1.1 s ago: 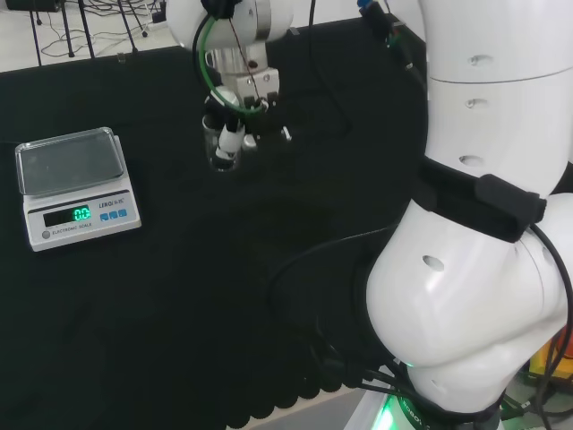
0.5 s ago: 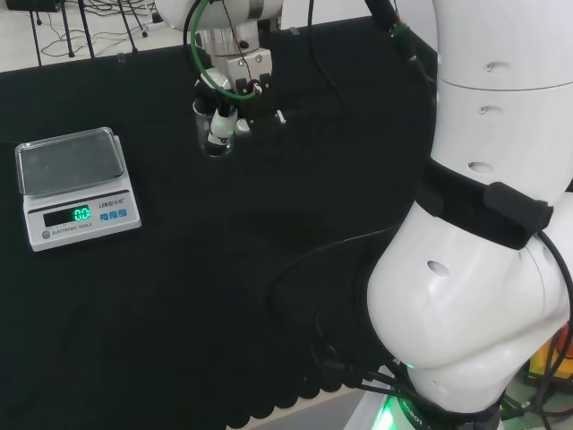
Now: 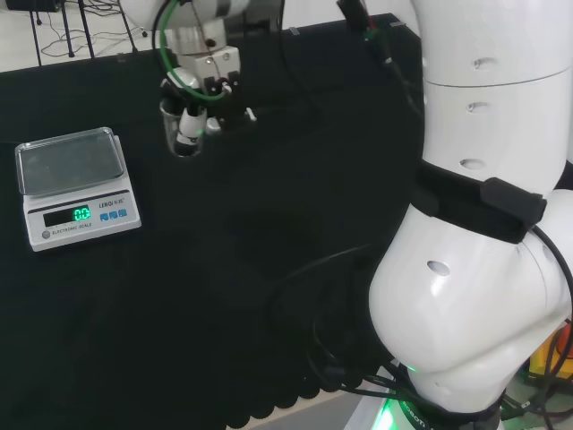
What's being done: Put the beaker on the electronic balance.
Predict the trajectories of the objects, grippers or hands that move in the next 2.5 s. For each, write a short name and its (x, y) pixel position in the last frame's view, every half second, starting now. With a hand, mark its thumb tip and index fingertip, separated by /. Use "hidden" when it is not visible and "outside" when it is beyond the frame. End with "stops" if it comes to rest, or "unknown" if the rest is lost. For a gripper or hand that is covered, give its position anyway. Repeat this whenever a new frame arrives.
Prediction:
clear glass beaker: (182, 128) (140, 128) (101, 134) (80, 144) (80, 147) (80, 149)
five-fingered robot hand: (184, 149)/(186, 116) (143, 147)/(145, 116) (105, 152)/(106, 122) (83, 161)/(84, 133) (83, 164)/(84, 135) (82, 167)/(84, 138)

